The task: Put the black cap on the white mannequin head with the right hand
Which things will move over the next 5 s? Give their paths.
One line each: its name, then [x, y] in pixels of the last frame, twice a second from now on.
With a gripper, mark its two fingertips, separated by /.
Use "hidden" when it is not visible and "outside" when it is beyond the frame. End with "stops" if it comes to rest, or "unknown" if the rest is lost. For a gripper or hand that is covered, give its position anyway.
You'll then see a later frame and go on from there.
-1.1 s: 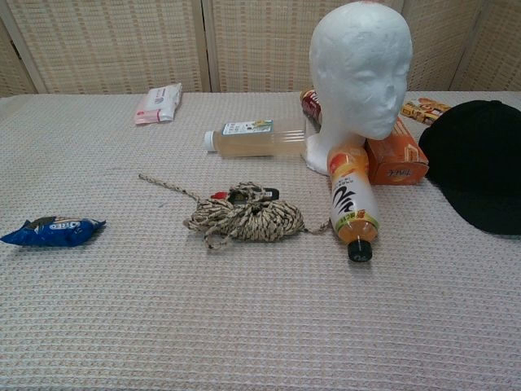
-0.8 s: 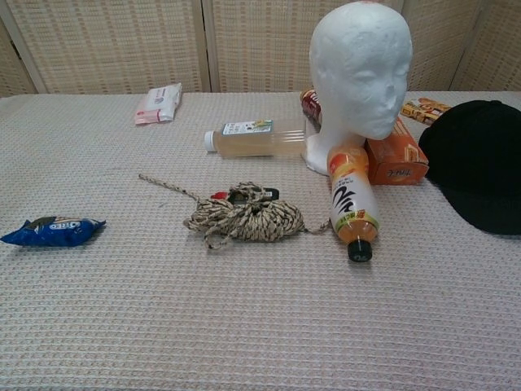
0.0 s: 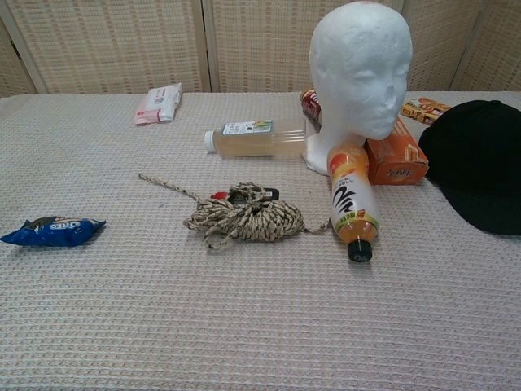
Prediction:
black baseball cap: [485, 163] [485, 163] [485, 163] [485, 163] [484, 158] [491, 126] [502, 107] [512, 87] [468, 24] [388, 8] [365, 19]

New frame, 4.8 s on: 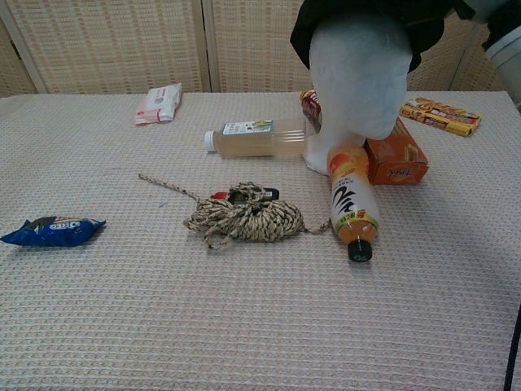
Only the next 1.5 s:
black baseball cap: [366, 12] [364, 29] [367, 40] [368, 44]
robot gripper: [399, 13]/[400, 6] [386, 60]/[388, 42] [471, 86]/[482, 35] outside

